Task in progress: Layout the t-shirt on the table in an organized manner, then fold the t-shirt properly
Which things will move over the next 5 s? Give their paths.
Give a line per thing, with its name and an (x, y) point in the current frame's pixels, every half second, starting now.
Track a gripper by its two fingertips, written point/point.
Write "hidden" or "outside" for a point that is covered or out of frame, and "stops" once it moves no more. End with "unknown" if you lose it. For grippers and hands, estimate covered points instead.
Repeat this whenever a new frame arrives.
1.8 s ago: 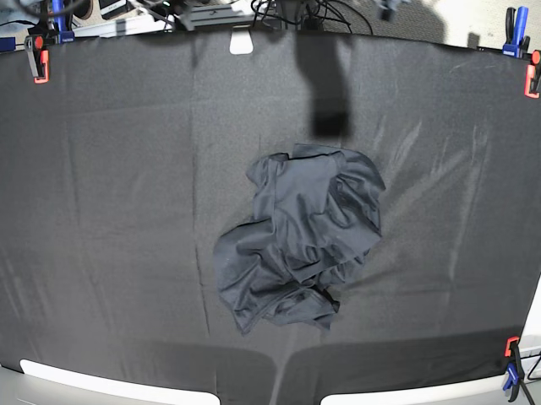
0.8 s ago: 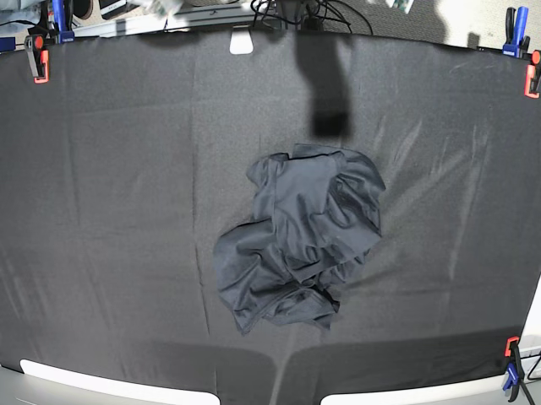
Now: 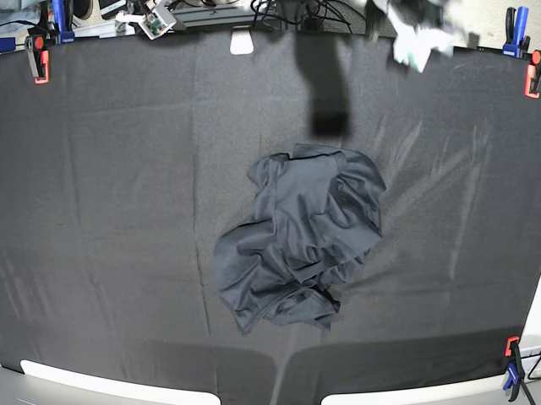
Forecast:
robot's left gripper: (401, 66)/(367, 51) (400, 81)/(365, 65) (398, 128)/(361, 113) (396, 112)/(360, 98) (390, 77)/(355, 63) (393, 80)/(358, 66) (397, 138)/(360, 124) (399, 155)/(361, 141) (398, 155)/(361, 140) (398, 155)/(361, 141) (414, 165)/(376, 149)
robot's right gripper: (215, 11)/(191, 33) (216, 17)/(193, 40) (204, 33)/(187, 59) (211, 28)/(191, 52) outside/(204, 3) outside/(207, 27) (234, 125)/(204, 158) (145, 216)/(101, 222) (289, 139)/(257, 178) (262, 163)/(229, 188) (276, 157)/(250, 184)

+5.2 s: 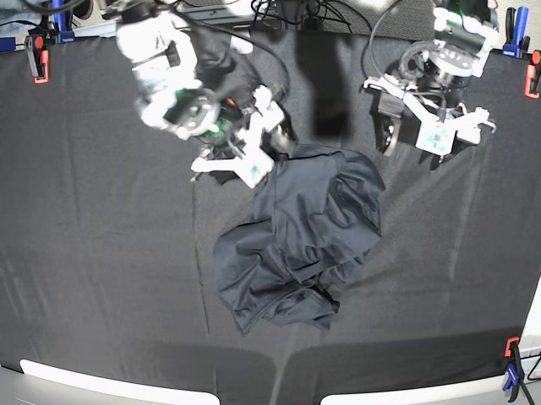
dark grey t-shirt: (299, 238) (299, 238) (298, 238) (213, 228) (117, 199) (115, 197) (113, 194) (112, 192) (112, 192) (112, 192) (123, 192)
robot's left gripper: (424, 168)/(385, 155) (424, 168)/(385, 155) (424, 168)/(385, 154) (424, 168)/(385, 154) (386, 161)/(349, 147) (338, 196)/(302, 179) (239, 180)/(211, 167) (245, 181)/(218, 169) (221, 167)/(210, 160) (222, 177)/(210, 170) (226, 165)/(226, 165)
robot's right gripper: (288, 147)/(264, 175) (282, 163)/(266, 179) (224, 192)/(222, 194) (13, 225)/(11, 226) outside outside outside outside stops

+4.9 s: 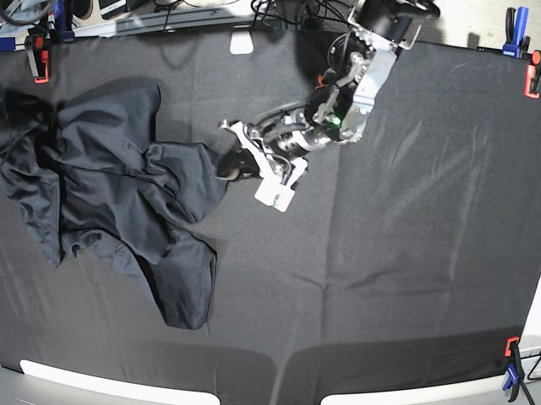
dark grey t-shirt: (112, 192) (167, 191) (224, 192) (257, 192) (257, 192) (257, 192) (257, 192) (245, 194) (224, 159) (208, 132) (204, 132)
robot's left gripper: (220, 169)/(219, 169) (317, 213)/(316, 213) (437, 240)/(436, 240) (449, 240)/(448, 240) (446, 240)/(446, 240) (446, 240)/(446, 240) (446, 240)/(445, 240) (442, 202)/(441, 202) (435, 171)/(434, 170) (422, 160)/(421, 159) (423, 165)/(423, 164)
robot's right gripper: outside outside (34, 208)/(11, 210) (150, 242)/(127, 253) (177, 246)/(157, 261) (174, 244)/(155, 258) (179, 249)/(179, 250) (97, 255)/(96, 255) (33, 164)/(32, 165) (2, 122)/(1, 122) (9, 156)/outside

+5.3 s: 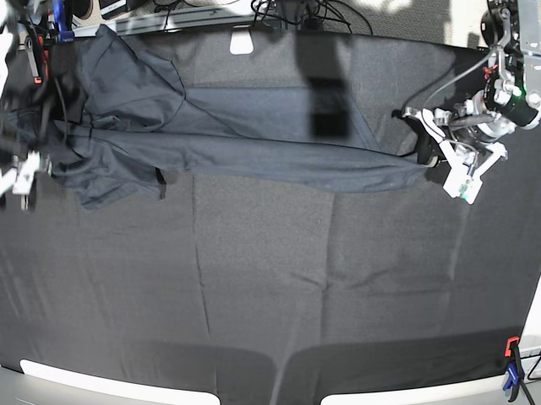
dark grey t-shirt: (201, 132) (201, 132) (201, 132) (202, 132) (201, 132) (202, 136) (212, 162) (219, 215) (219, 261) (240, 293) (262, 317)
robot's left gripper: (423, 165)/(423, 164) (423, 170)/(422, 170) (423, 170)/(422, 170) (422, 177)/(421, 176) (419, 185)/(418, 184) (428, 174)/(427, 174) (456, 241)/(455, 241) (479, 325)/(478, 325) (497, 393)/(496, 392) outside outside
robot's right gripper: (32, 210)/(8, 211) (97, 207)/(75, 212) (102, 195)/(94, 198) (98, 203)/(97, 204) (82, 250)/(81, 250) (27, 238)/(26, 238) outside outside outside outside outside

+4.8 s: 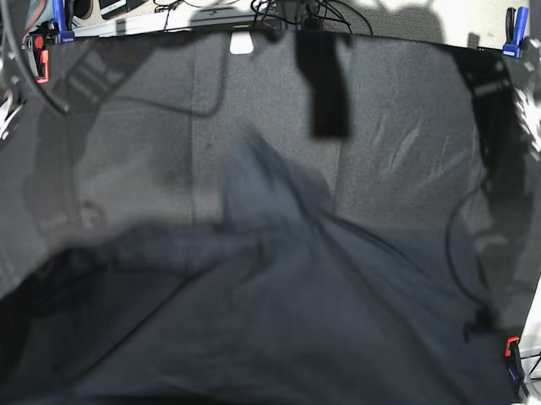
dark grey t-shirt: (267, 312) (254, 324) (257, 322) (252, 305) (254, 282) (257, 269) (258, 251) (264, 246) (259, 237) (260, 235) (259, 240)
robot's left gripper: outside outside outside outside outside outside outside outside (522, 325)/(521, 325) (482, 305)/(482, 305) (460, 343)/(460, 343)
robot's right gripper: outside outside outside outside outside outside outside outside (0, 315)/outside (43, 330)/(42, 330) (58, 362)/(57, 362)

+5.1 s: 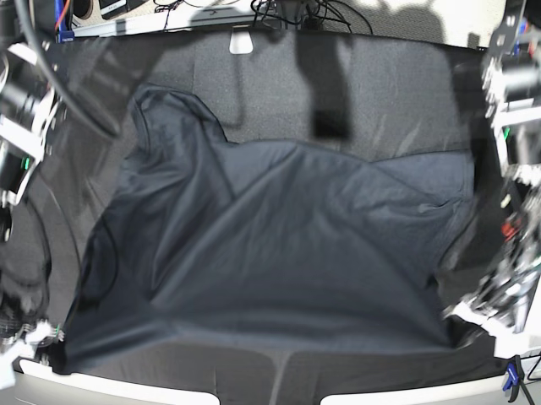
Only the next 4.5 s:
dark grey t-shirt: (259, 241) (259, 241) (260, 248) (262, 255) (265, 251) (268, 242) (272, 233) stops
robot's left gripper: (455, 346)/(454, 346) (440, 351)/(439, 351) (442, 369)/(441, 369) (442, 370)/(441, 370) (452, 370)/(432, 372) (422, 355)/(404, 353) (410, 321)/(392, 314) (398, 217)/(378, 200) (441, 160)/(419, 147) (442, 157)/(421, 145)
robot's right gripper: (57, 368)/(56, 368) (81, 394)/(80, 394) outside outside outside outside (126, 352)/(104, 357) (156, 221)/(132, 241) (167, 116)/(144, 138) (153, 99)/(132, 119)

